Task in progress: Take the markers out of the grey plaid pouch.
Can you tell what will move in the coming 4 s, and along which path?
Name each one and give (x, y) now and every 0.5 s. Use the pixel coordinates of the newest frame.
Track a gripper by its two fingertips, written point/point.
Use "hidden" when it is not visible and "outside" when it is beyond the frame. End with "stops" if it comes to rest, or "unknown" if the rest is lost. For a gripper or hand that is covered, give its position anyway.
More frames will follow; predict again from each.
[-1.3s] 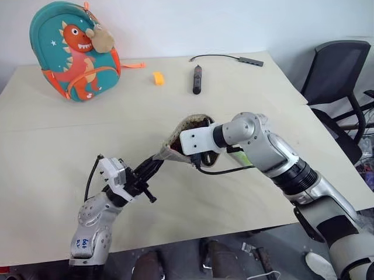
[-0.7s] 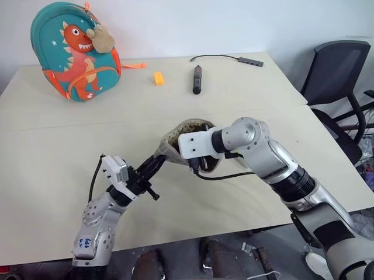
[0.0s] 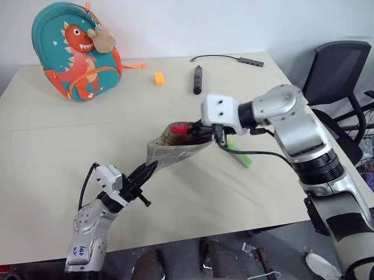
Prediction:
grey plaid pouch: (176, 147) (171, 143) (159, 142) (158, 143) (157, 145) (144, 141) (104, 136) (110, 144) (110, 148)
black marker with red cap: (195, 131) (194, 89) (245, 147) (255, 151) (260, 150) (262, 150) hidden hidden (260, 156)
left gripper: (154, 160)/(158, 161) (147, 157)/(150, 157) (137, 155)/(140, 156) (137, 158)/(140, 158) (136, 160)/(140, 160) (123, 155)/(126, 156) (89, 151)/(92, 151) (89, 156)/(95, 157) (77, 165)/(100, 174)
right gripper: (186, 132)/(188, 127) (191, 95)/(191, 87) (240, 148)/(242, 143) (247, 149)/(254, 144) (249, 145)/(262, 137) (237, 116)/(254, 103) (208, 157)/(220, 133) (212, 157)/(224, 134) (241, 145)/(256, 126)

